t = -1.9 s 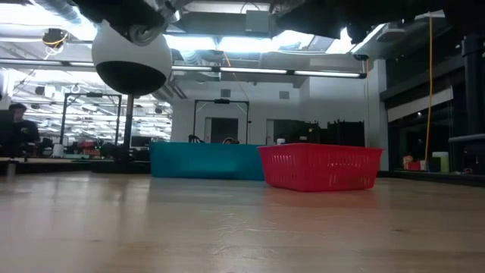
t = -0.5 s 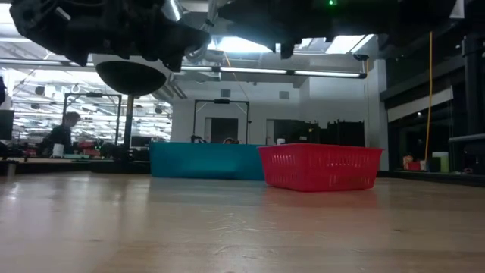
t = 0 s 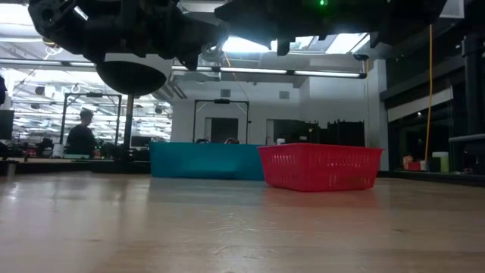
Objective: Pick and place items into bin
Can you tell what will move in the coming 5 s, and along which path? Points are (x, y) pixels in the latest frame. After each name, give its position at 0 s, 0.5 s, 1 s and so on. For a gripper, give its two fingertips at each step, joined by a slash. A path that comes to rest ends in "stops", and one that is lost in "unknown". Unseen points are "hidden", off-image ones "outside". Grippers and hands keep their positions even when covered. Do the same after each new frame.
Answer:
coiled white cable: (214, 44) (216, 44) (234, 44) (252, 44) (280, 79) (290, 108) hidden hidden hidden hidden hidden
robot's left gripper: (225, 35)/(225, 34) (225, 37)/(225, 37) (226, 42)/(224, 39) (199, 39)/(197, 36) (178, 62)/(178, 62) (178, 63)/(177, 63) (177, 65)/(177, 65) (177, 67)/(177, 67) (177, 68)/(177, 68) (178, 67)/(178, 67) (175, 59)/(175, 59)
robot's right gripper: (217, 21)/(223, 32) (219, 23)/(221, 28) (220, 32)/(220, 33) (244, 44)/(245, 44) (271, 79)/(272, 79) (282, 109)/(283, 109) (288, 119)/(288, 120) (287, 145)/(288, 145) (286, 146)/(293, 147) (275, 94)/(277, 94) (261, 76)/(261, 76)

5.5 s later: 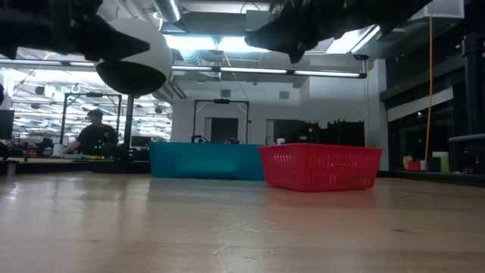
robot's left gripper: (150, 46)/(150, 46) (132, 53)/(132, 53) (133, 63)/(133, 63) (135, 67)/(135, 67) (135, 71)/(135, 71) stops
robot's right gripper: (245, 50)/(245, 50) (264, 53)/(264, 53) (318, 34)/(318, 34) (340, 54)/(340, 54) (362, 52)/(362, 52) (368, 75)/(368, 75) (371, 103)/(371, 103) (372, 102)/(372, 102) (385, 74)/(385, 74) (397, 65)/(397, 65) (397, 65)/(397, 65)

